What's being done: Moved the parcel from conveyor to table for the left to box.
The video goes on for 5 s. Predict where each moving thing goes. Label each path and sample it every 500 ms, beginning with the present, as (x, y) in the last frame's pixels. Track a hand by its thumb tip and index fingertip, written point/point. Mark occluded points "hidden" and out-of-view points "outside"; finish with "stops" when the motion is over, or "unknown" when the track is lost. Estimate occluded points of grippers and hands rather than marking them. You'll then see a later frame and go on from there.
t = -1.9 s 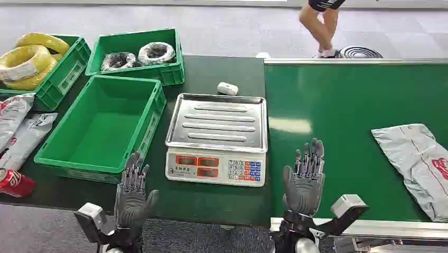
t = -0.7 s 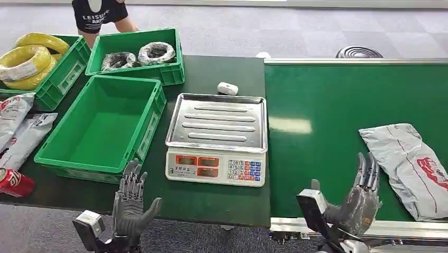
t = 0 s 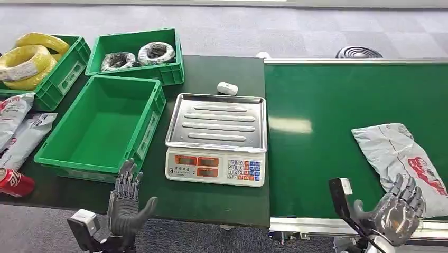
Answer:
small white parcel with red print: (402, 168) (396, 168) (391, 168) (385, 168) (380, 169) (374, 169) (368, 169) (362, 168) (355, 168) (350, 168) (344, 168)
right robot hand: (358, 201)/(400, 175) (350, 200)/(384, 170) (353, 202)/(388, 172) (368, 207)/(409, 179) (330, 200)/(361, 168) (315, 197)/(341, 164) (323, 198)/(351, 168) (341, 197)/(374, 168) (368, 191)/(410, 163) (352, 194)/(388, 163) (314, 203)/(334, 172)

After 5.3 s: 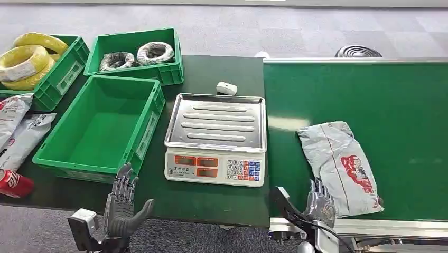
small white parcel with red print: (340, 168) (337, 168) (329, 169) (323, 169) (317, 170) (315, 171) (315, 171) (310, 171) (307, 171) (303, 171) (300, 172)
left robot hand: (151, 200)/(137, 177) (143, 199)/(127, 178) (141, 198)/(125, 178) (140, 196)/(123, 176) (138, 194)/(120, 175) (136, 197)/(119, 178) (134, 201)/(118, 181) (134, 201)/(117, 182) (131, 201)/(114, 183) (127, 210)/(110, 191) (129, 208)/(112, 189)
right robot hand: (298, 209)/(312, 180) (314, 213)/(330, 185) (328, 214)/(350, 190) (294, 211)/(309, 182) (272, 213)/(285, 183) (294, 208)/(315, 179) (348, 200)/(382, 173) (336, 200)/(355, 165) (290, 203)/(302, 171) (314, 203)/(340, 171) (327, 203)/(352, 171)

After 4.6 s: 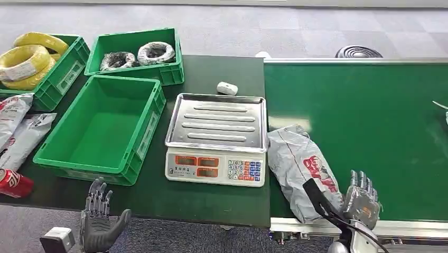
small white parcel with red print: (302, 171) (299, 172) (297, 172) (295, 173) (294, 173) (294, 174) (294, 174) (293, 174) (291, 173) (289, 173) (298, 168)
large white parcel with black logo: hidden hidden (445, 129) (443, 134) (442, 139) (440, 143) (439, 148) (437, 153) (436, 157) (434, 160) (431, 161)
left robot hand: (128, 210)/(111, 191) (129, 207)/(112, 188) (131, 201)/(114, 182) (131, 200)/(114, 181) (130, 199)/(113, 181) (130, 199)/(113, 181) (130, 198)/(113, 180) (130, 195)/(113, 178) (130, 193)/(113, 176) (130, 195)/(113, 177) (130, 197)/(113, 179)
right robot hand: (325, 203)/(353, 171) (327, 203)/(352, 170) (318, 205)/(338, 172) (308, 203)/(328, 171) (298, 199)/(317, 169) (295, 196)/(303, 180) (287, 198)/(294, 178) (285, 197)/(293, 174) (285, 194)/(291, 176) (284, 194)/(290, 178) (292, 192)/(300, 176)

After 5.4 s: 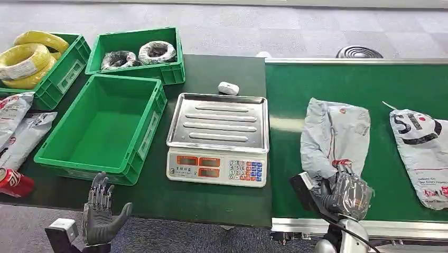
small white parcel with red print: (335, 145) (367, 117) (348, 83) (287, 52) (267, 59) (263, 78) (258, 97) (255, 109) stops
large white parcel with black logo: (429, 160) (426, 160) (423, 160) (418, 160) (414, 160) (411, 160) (408, 160) (404, 160) (400, 160) (396, 160) (392, 160)
left robot hand: (130, 204)/(113, 186) (132, 202)/(115, 184) (136, 196)/(120, 177) (137, 189)/(121, 173) (133, 192)/(115, 176) (132, 193)/(113, 177) (130, 195)/(112, 178) (144, 184)/(126, 161) (180, 156)/(166, 116) (216, 128)/(205, 71) (262, 141)/(267, 79)
right robot hand: (325, 180)/(339, 165) (344, 161)/(363, 146) (328, 131)/(346, 112) (283, 98)/(295, 76) (269, 98)/(280, 73) (270, 108)/(283, 76) (272, 119)/(286, 79) (267, 131)/(281, 89) (252, 147)/(264, 109) (237, 163)/(247, 130) (229, 172)/(239, 141)

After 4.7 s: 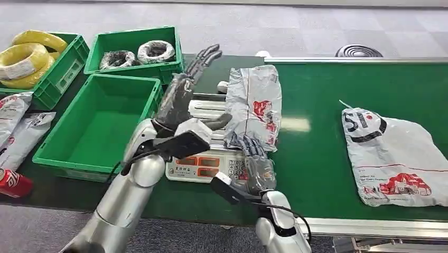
large white parcel with black logo: (394, 160) (390, 160) (386, 160) (382, 160) (377, 160) (371, 160) (365, 159) (360, 159) (354, 159) (348, 159) (343, 159)
left robot hand: (230, 117)/(221, 53) (283, 157)/(297, 96) (266, 145)/(274, 89) (239, 126)/(235, 73) (227, 121)/(220, 71) (225, 121)/(217, 73) (223, 121)/(215, 74) (238, 131)/(239, 87) (253, 141)/(263, 100) (256, 148)/(270, 108) (252, 149)/(266, 107)
right robot hand: (231, 170)/(240, 138) (228, 173)/(238, 143) (225, 176)/(236, 145) (280, 145)/(306, 101) (227, 210)/(237, 151) (221, 211)/(231, 152) (215, 211)/(226, 153) (211, 214)/(220, 156) (207, 217)/(214, 158) (207, 219)/(215, 161) (212, 211)/(221, 162)

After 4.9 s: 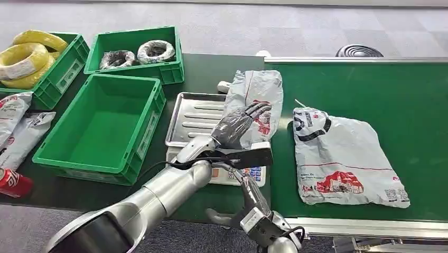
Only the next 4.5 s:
large white parcel with black logo: (344, 159) (338, 159) (333, 159) (327, 159) (322, 159) (314, 159) (309, 159) stops
left robot hand: (255, 150)/(271, 108) (242, 145)/(244, 106) (224, 140)/(225, 101) (218, 139)/(217, 98) (209, 137)/(199, 96) (203, 140)/(190, 101) (197, 136)/(183, 96) (194, 129)/(177, 92) (201, 120)/(189, 67) (239, 144)/(248, 100)
right robot hand: (208, 212)/(217, 164) (227, 210)/(237, 154) (231, 218)/(234, 161) (223, 229)/(222, 167) (258, 173)/(287, 116) (384, 166)/(445, 183) (374, 162)/(434, 179) (371, 164)/(428, 181) (368, 163)/(424, 180) (371, 167)/(427, 185)

